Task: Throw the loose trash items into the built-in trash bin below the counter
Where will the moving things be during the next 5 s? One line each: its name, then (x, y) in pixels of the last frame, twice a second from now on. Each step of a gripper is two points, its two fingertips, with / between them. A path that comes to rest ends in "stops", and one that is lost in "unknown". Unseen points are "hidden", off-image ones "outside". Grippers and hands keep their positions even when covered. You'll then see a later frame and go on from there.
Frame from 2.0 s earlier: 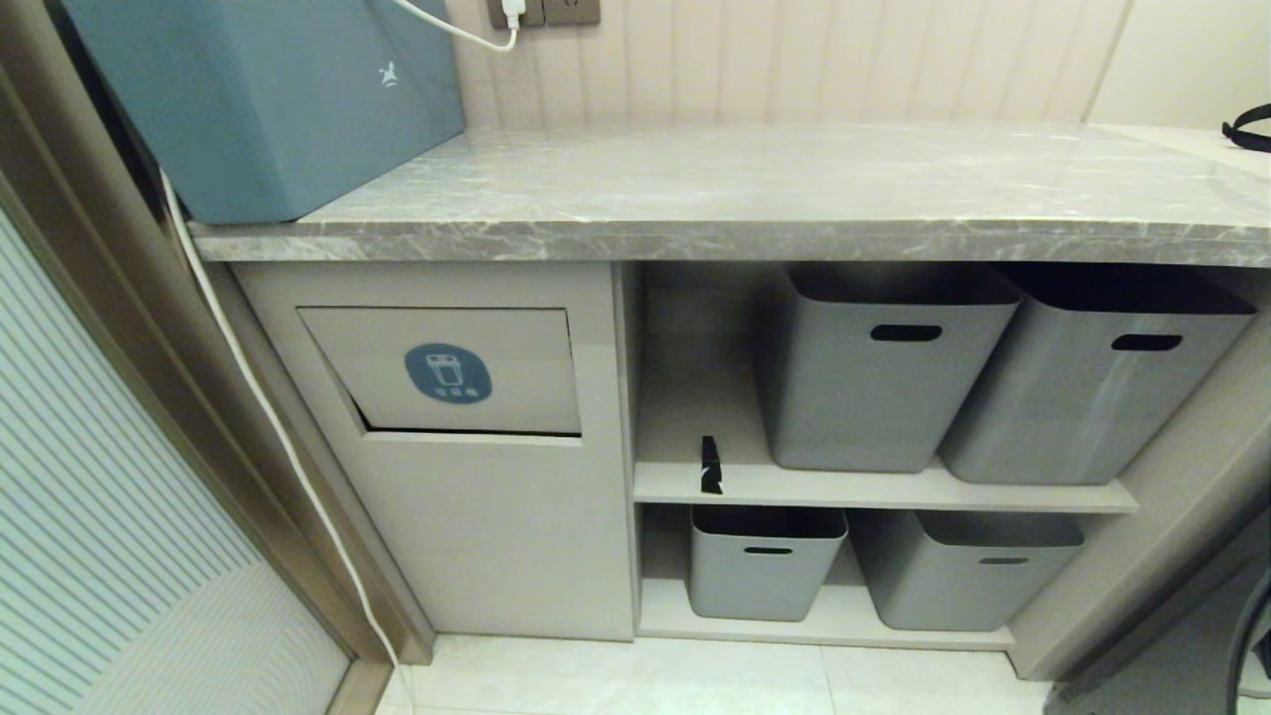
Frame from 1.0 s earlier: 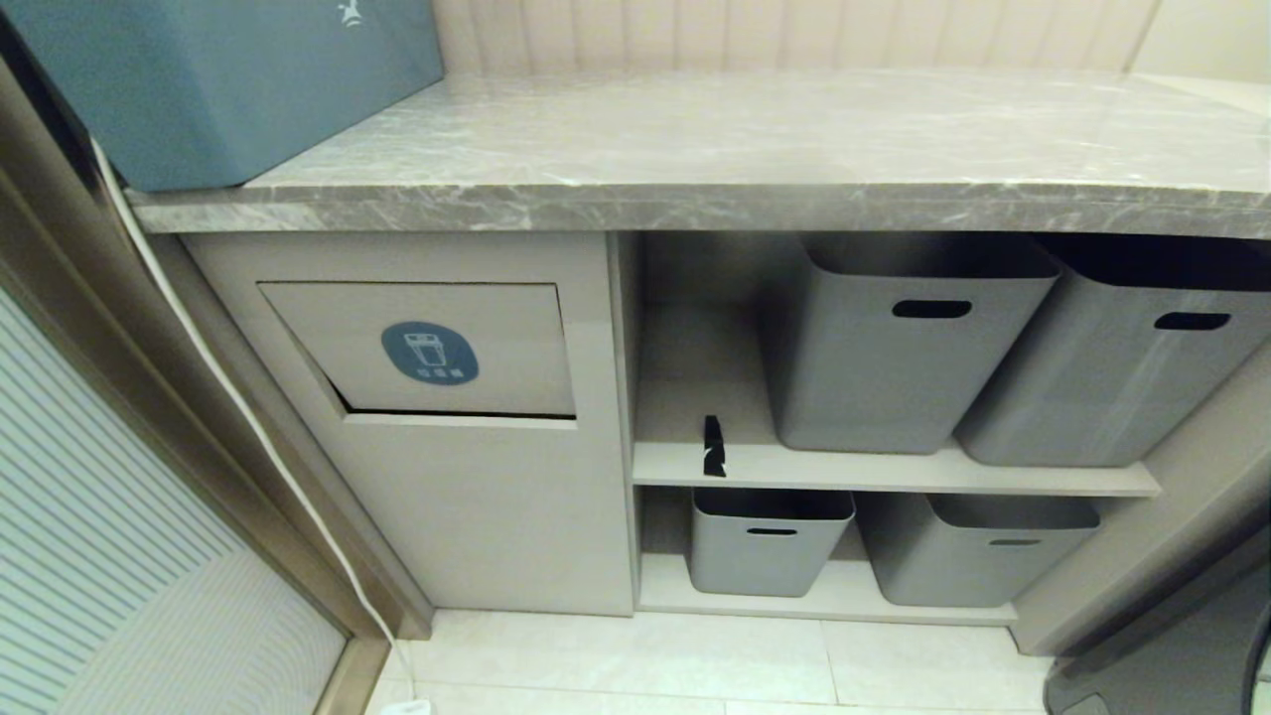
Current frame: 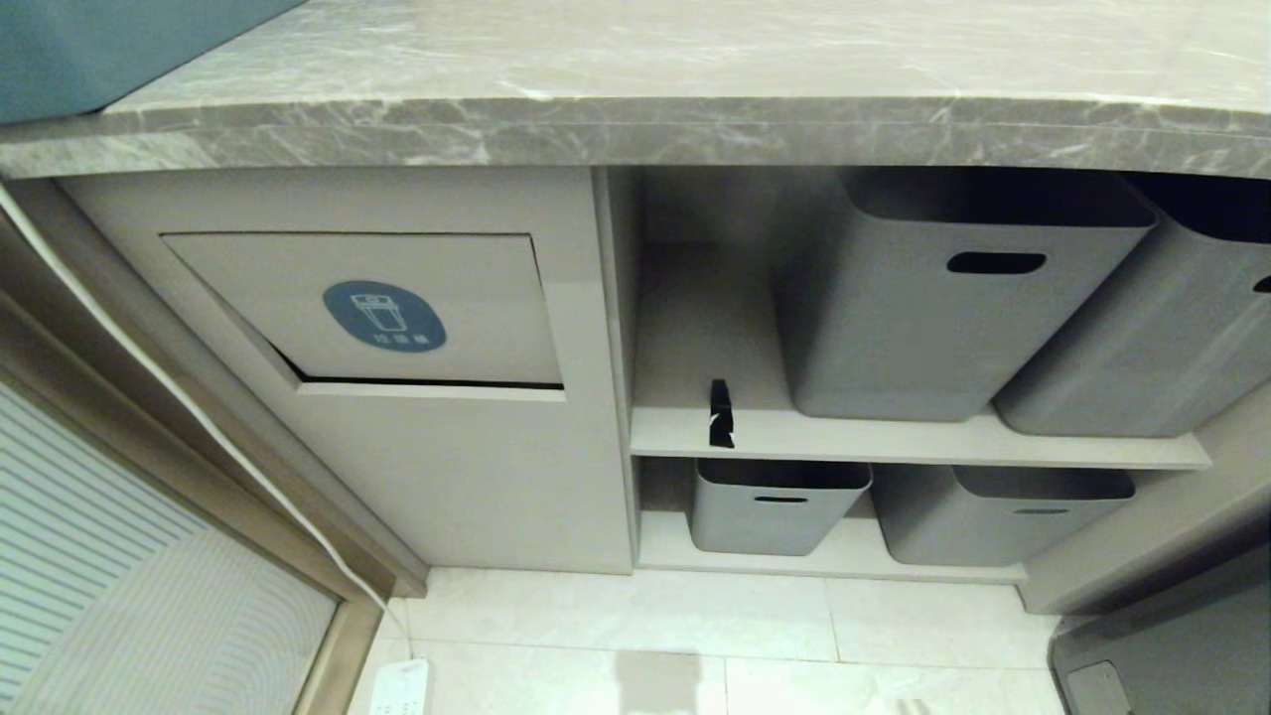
robot's right gripper: outside (1172, 568)/(1236, 527) (937, 523)/(999, 471) (819, 478)/(883, 449) (728, 449)/(795, 429) (699, 418)/(772, 401) (688, 403)/(759, 386) (678, 392)/(747, 374) (693, 379)/(740, 367) (715, 375)/(717, 374) (719, 381)/(721, 381)

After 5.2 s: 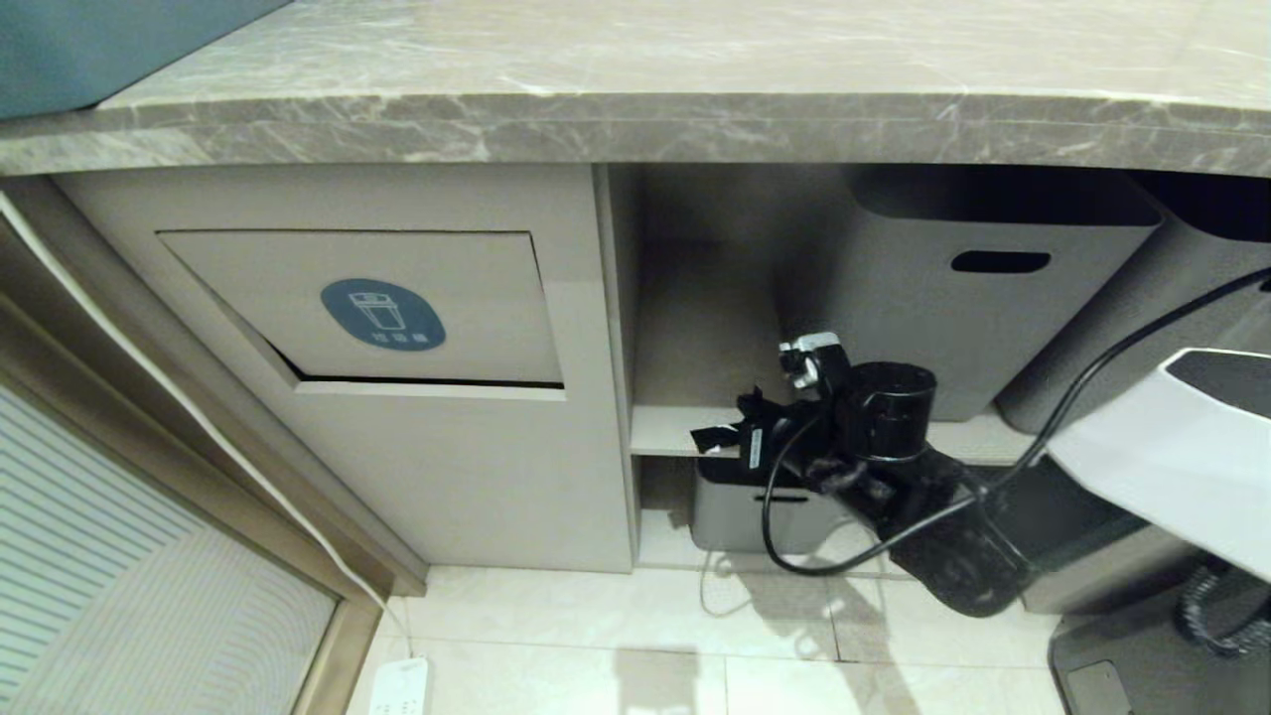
black torn wrapper: (729, 427) (833, 561) (846, 553) (836, 510) (817, 478) (783, 461) (750, 444) (724, 444) (702, 450) (699, 456) (695, 466)
robot's left gripper: outside outside outside outside outside (329, 546)/(313, 515) (588, 490)/(637, 414) (650, 507)/(722, 433) (654, 498)/(726, 422) (639, 491)/(710, 410) (634, 508)/(708, 425)
robot's right gripper: (732, 401)/(735, 400) (820, 544)/(823, 542) (866, 513)/(870, 512) (860, 500)/(863, 499) (801, 414)/(804, 414) (780, 401)/(783, 401) (759, 400)/(763, 400) (711, 404)/(714, 403) (695, 409)/(698, 408) (697, 412)/(700, 412) (690, 426)/(693, 426)

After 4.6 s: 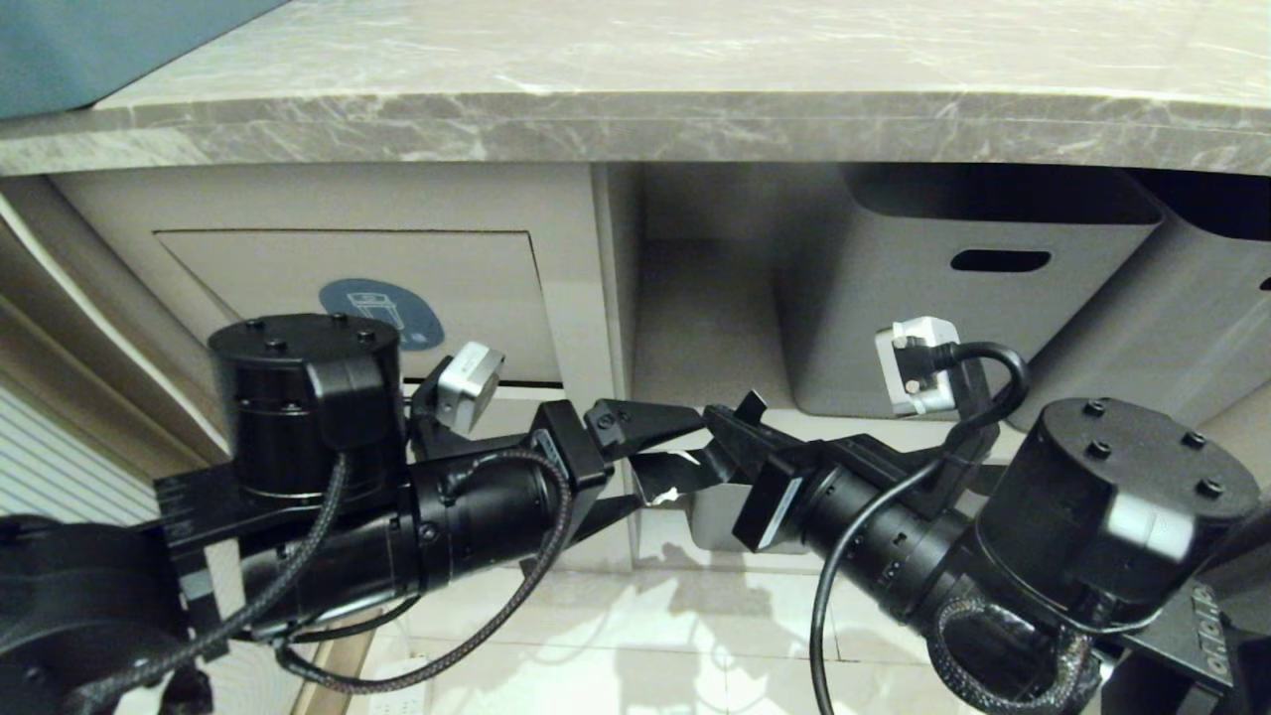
black torn wrapper: (699, 457) (693, 468) (692, 468) (690, 467) (689, 467) (678, 470) (653, 486) (603, 505) (528, 465) (393, 411) (325, 394)
robot's left gripper: (638, 488)/(708, 406) (635, 516)/(709, 435) (639, 513)/(715, 431) (658, 505)/(701, 460) (679, 491)/(681, 489) (670, 490)/(672, 488) (635, 523)/(637, 521) (578, 523)/(580, 522) (510, 490)/(512, 489) (374, 465)/(376, 465) (298, 402)/(300, 401)
robot's right gripper: (694, 417)/(697, 416) (689, 427)/(693, 427) (686, 428)/(690, 428) (684, 429)/(687, 428) (684, 430)/(690, 429) (668, 456)/(732, 440) (827, 426)/(905, 423) (1150, 506)/(1180, 514) outside outside outside

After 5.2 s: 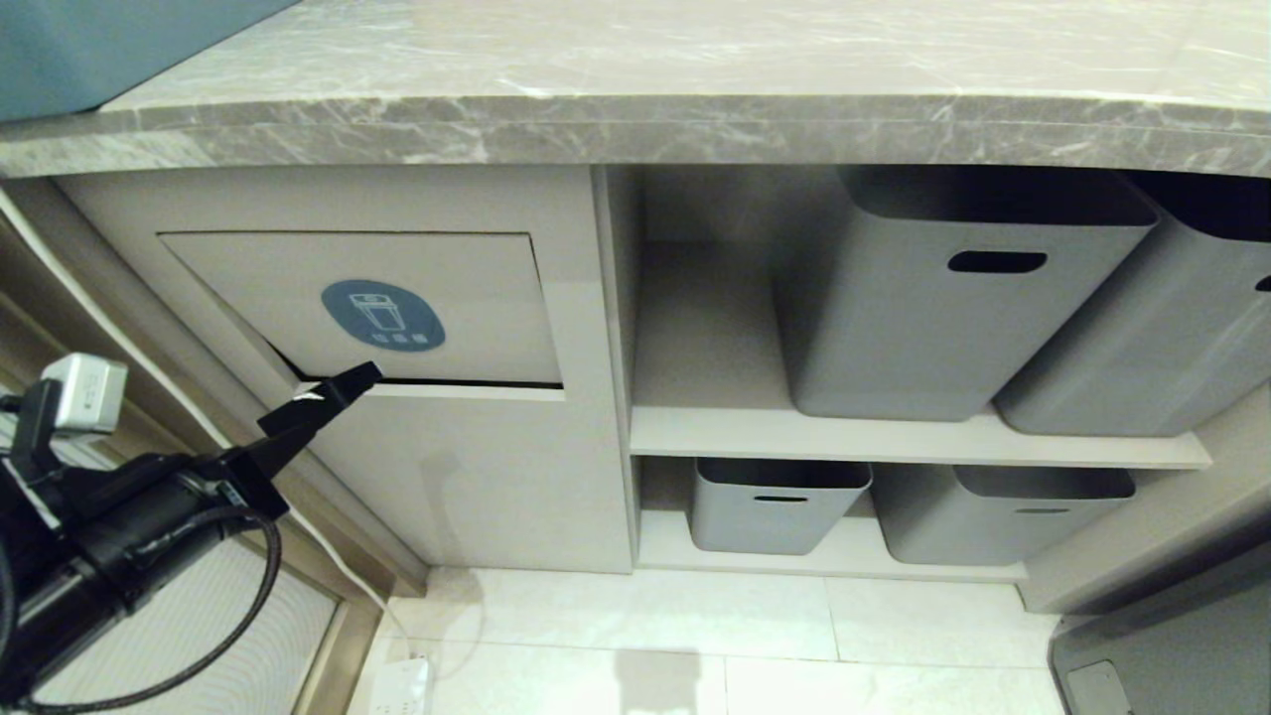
black torn wrapper: (322, 401) (324, 399) (318, 393) (335, 381) (362, 368) (389, 354) (403, 348) hidden hidden hidden hidden
trash bin flap with blue sticker: (379, 310) (379, 310) (379, 310) (381, 305) (384, 299) (387, 292) (391, 280) (388, 289) (384, 299) (378, 311) (379, 310)
robot's left gripper: (300, 418)/(302, 418) (303, 417)/(306, 417) (296, 410)/(299, 410) (302, 391)/(304, 390) (348, 397)/(350, 397) (366, 350)/(368, 350) (387, 333)/(389, 333) (381, 327)/(413, 327) (370, 339)/(429, 339) (342, 364)/(384, 363) (250, 445)/(253, 445)

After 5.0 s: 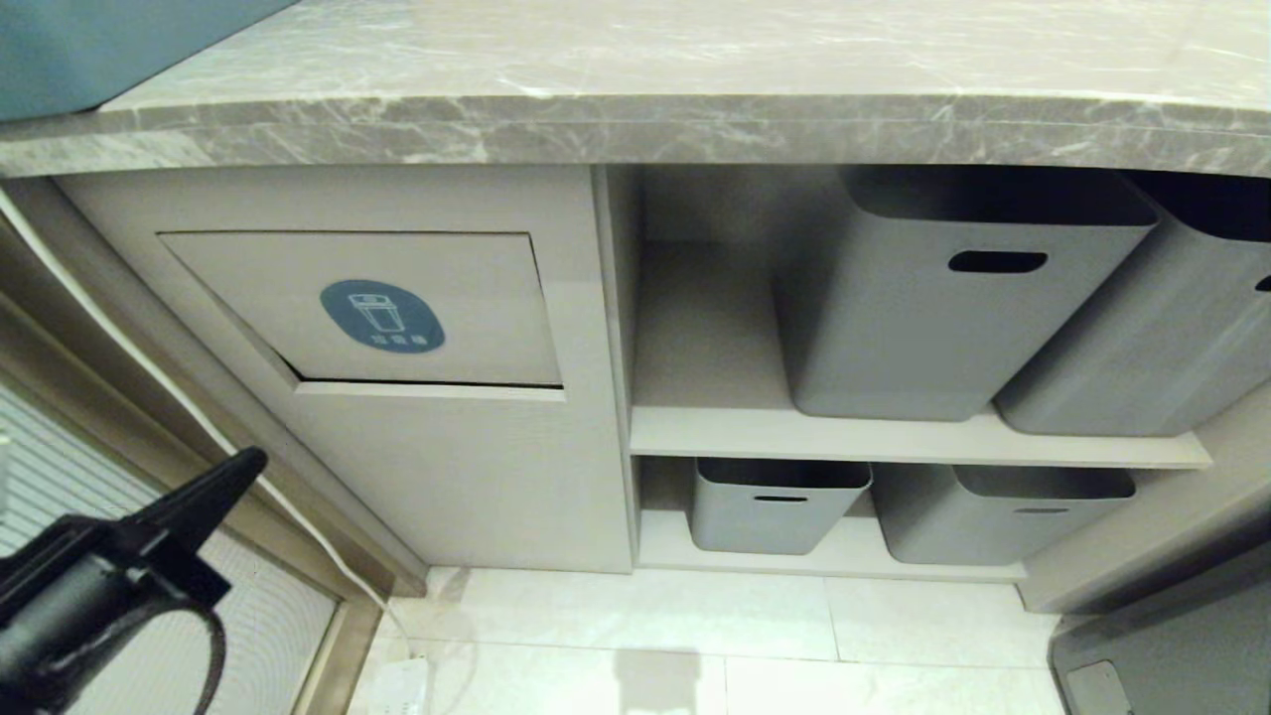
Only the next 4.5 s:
trash bin flap with blue sticker: (379, 310) (379, 310) (379, 310) (379, 310) (379, 310) (379, 310) (379, 310) (393, 321) (421, 346) (434, 359)
robot's left gripper: (250, 445)/(253, 445) (4, 641)/(8, 642) outside stops

